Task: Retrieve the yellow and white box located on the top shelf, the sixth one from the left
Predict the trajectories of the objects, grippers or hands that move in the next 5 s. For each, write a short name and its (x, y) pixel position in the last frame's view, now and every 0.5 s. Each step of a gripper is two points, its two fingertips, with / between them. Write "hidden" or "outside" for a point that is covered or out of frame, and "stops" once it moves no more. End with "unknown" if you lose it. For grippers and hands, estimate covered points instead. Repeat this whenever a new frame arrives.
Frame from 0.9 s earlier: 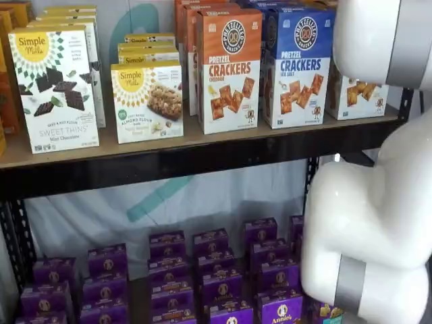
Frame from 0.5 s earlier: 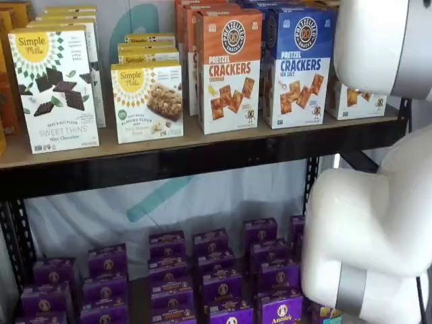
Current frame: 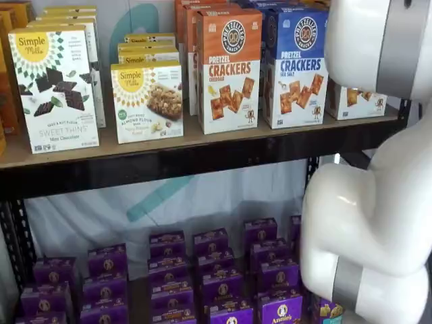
robot gripper: outside outside outside outside outside (348, 44)/(405, 42) (345, 42)/(402, 40) (343, 40)/(399, 38) (344, 39)/(397, 37) stops

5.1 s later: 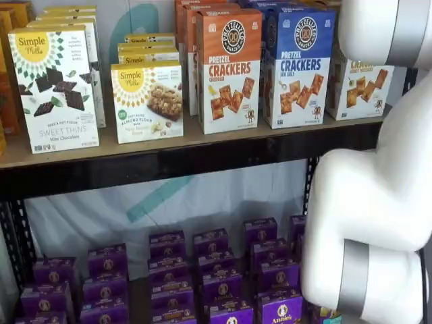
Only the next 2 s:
yellow and white cracker box: (360, 61) (363, 55) (375, 59) (377, 75) (379, 91)
robot gripper: (344, 38)/(395, 36) (348, 32)/(399, 30) (359, 34)/(413, 32) (359, 49)/(418, 46) (360, 63)/(423, 60)

